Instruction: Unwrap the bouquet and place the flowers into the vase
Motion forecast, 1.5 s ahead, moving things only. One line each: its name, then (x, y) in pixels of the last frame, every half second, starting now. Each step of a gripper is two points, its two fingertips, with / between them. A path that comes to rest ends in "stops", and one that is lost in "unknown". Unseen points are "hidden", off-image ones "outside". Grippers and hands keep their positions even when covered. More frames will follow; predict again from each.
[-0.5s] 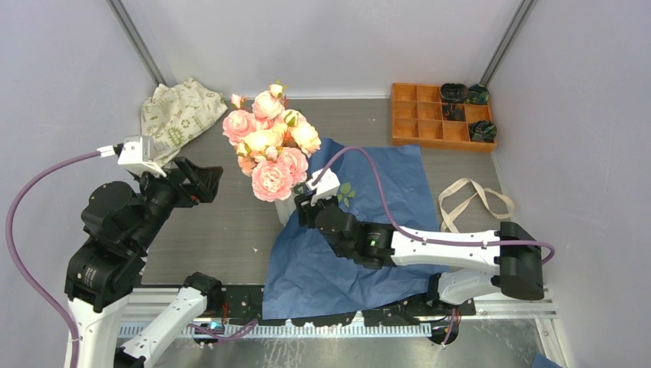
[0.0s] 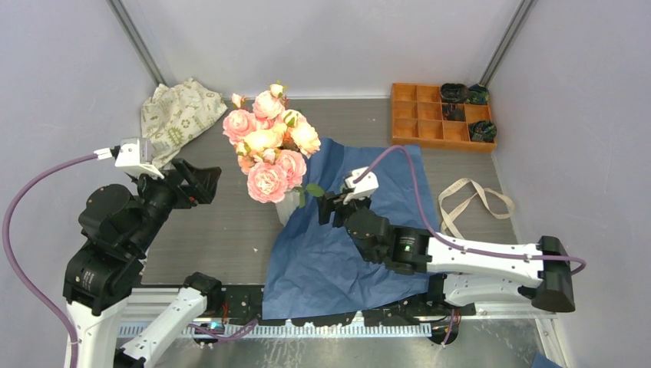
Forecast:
robot's right gripper: (318, 194)/(343, 188) (365, 170)/(402, 175) (383, 160)/(420, 171) (394, 161)/(430, 174)

